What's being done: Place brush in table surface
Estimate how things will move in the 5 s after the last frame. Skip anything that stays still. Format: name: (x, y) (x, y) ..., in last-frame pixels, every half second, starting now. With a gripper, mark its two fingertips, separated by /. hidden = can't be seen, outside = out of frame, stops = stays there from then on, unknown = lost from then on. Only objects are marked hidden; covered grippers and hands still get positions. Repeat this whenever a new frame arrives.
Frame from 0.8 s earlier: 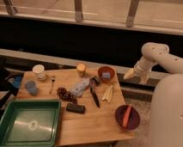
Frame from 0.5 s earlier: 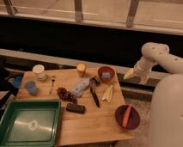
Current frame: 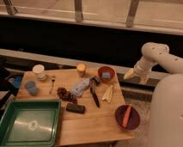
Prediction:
robot's right gripper: (127, 79)/(145, 83) (127, 79)/(145, 83) (127, 79)/(145, 83) (125, 78)/(142, 82) (109, 80)/(127, 80) (94, 84)/(111, 82) (93, 85)/(111, 82) (86, 89)/(103, 86) (85, 90)/(101, 87) (86, 90)/(101, 88) (86, 92)/(101, 90)

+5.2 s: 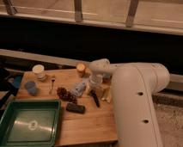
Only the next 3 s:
black-handled brush: (94, 90) (98, 90) (93, 89) (89, 85) (85, 81) (86, 90) (91, 95)
robot's right gripper: (88, 92)/(99, 91) (93, 91)/(95, 91) (92, 90)/(93, 90) (89, 83)/(89, 83) (84, 84)/(85, 83) (85, 90)/(86, 90) (88, 96)/(92, 95)

